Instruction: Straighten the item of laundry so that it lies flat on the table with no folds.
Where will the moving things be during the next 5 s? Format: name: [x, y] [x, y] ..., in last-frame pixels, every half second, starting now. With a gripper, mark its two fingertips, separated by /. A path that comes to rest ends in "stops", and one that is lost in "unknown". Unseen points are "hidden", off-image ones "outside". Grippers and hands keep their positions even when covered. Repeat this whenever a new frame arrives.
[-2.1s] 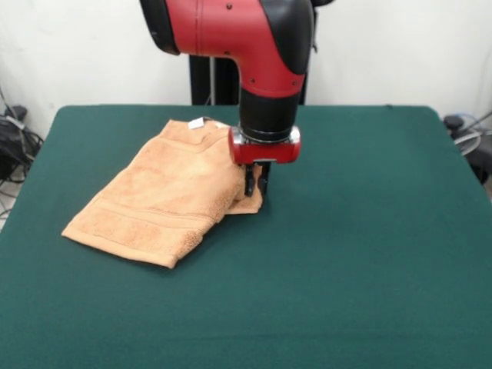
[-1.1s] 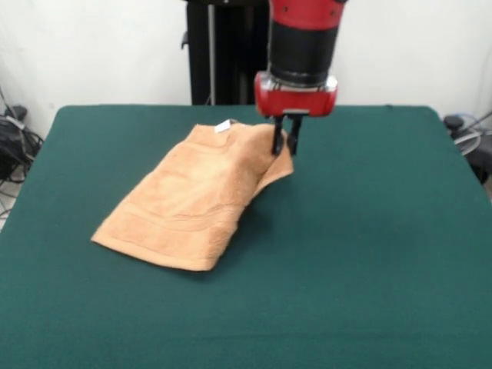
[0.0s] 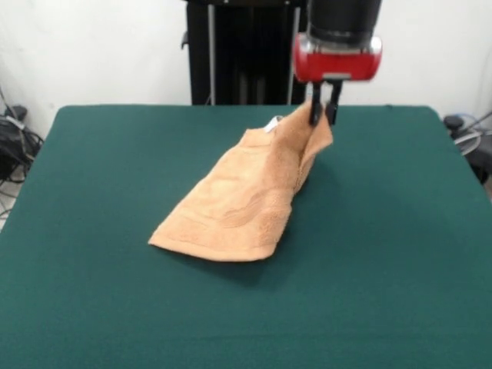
orange towel: [248, 190] [280, 115] [252, 92] [226, 136] [209, 163] [202, 178] [203, 184] [206, 188] [209, 189] [209, 189] [214, 190]
gripper: [324, 116]/[324, 116] [311, 16]/[311, 16] [274, 1]/[274, 1] [261, 71]/[261, 71] [266, 117]/[266, 117] [271, 134]/[271, 134] [277, 152]/[277, 152] [279, 185]/[279, 185] [281, 197]/[281, 197] [281, 199]/[281, 199] [290, 199]/[290, 199]

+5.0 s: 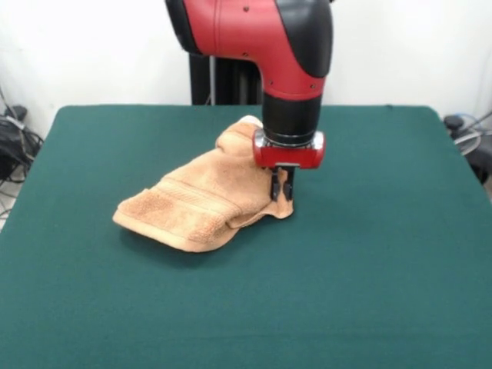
orange towel: [211, 190] [237, 195] [251, 201] [246, 201] [245, 200] [244, 200] [248, 202] [256, 203] [265, 203] [269, 203] [281, 203]
gripper: [286, 199]/[286, 199] [320, 198]/[320, 198] [322, 197]/[322, 197] [316, 197]/[316, 197] [312, 201]/[312, 201] [311, 202]/[311, 202] [317, 202]/[317, 202] [327, 201]/[327, 201] [340, 204]/[340, 204] [343, 205]/[343, 205] [357, 206]/[357, 206]

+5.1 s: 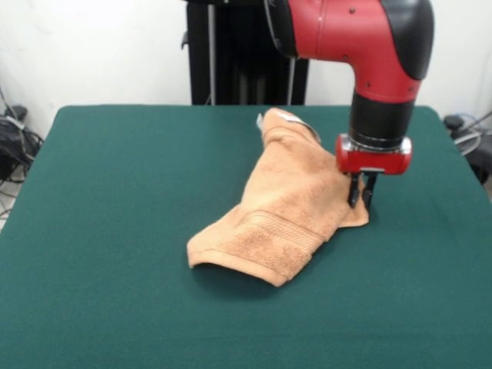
orange towel: [284, 203] [297, 201] [298, 200] [303, 199] [312, 198] [314, 198] [309, 198] [303, 198] [303, 198] stops
gripper: [360, 206]/[360, 206] [375, 206]/[375, 206] [375, 207]/[375, 207] [381, 208]/[381, 208] [400, 210]/[400, 210] [402, 212]/[402, 212] [384, 216]/[384, 216] [376, 218]/[376, 218] [376, 219]/[376, 219] [376, 219]/[376, 219] [394, 220]/[369, 222]

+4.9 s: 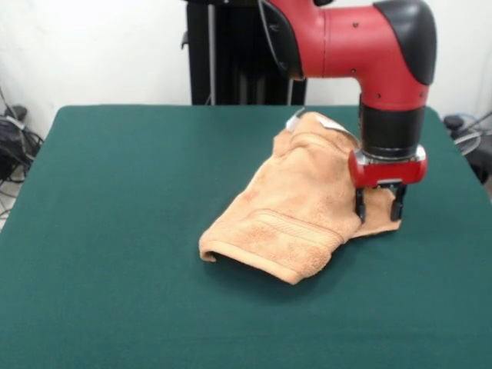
orange towel: [301, 201] [300, 202] [288, 209] [259, 221] [253, 222] stops
gripper: [395, 220]/[369, 222] [392, 221]/[366, 223] [379, 229]/[353, 231] [331, 243]/[304, 243] [313, 228]/[286, 228] [313, 216]/[283, 216] [320, 204]/[288, 203] [319, 206]/[288, 205] [313, 210]/[283, 209] [304, 211]/[274, 210] [294, 214]/[264, 213]

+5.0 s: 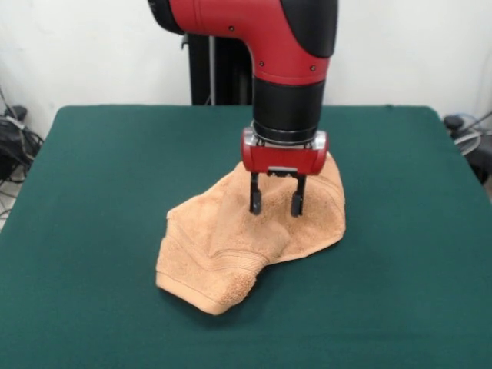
gripper: [294, 214]/[264, 213] [293, 218]/[263, 217] [293, 221]/[263, 219] [291, 225]/[259, 224] [281, 241]/[249, 239] [278, 252]/[245, 250] [277, 258]/[245, 257] [278, 263]/[247, 261] [278, 267]/[247, 265] [278, 270]/[247, 268] [264, 272]/[256, 272]

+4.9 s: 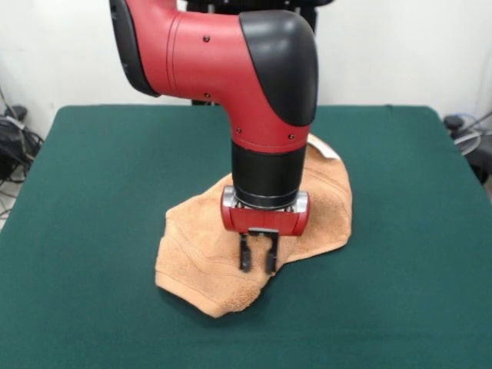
orange towel: [254, 225] [254, 226] [253, 225] [261, 220] [265, 215] [267, 209] [260, 208] [244, 214] [239, 213] stops
gripper: [271, 272]/[251, 271] [256, 274]/[256, 274] [252, 273]/[252, 273] [252, 244]/[252, 244] [256, 206]/[256, 206] [258, 192]/[258, 192] [255, 182]/[255, 182] [211, 206]/[211, 206] [198, 209]/[198, 209] [211, 207]/[211, 207] [212, 207]/[212, 207]

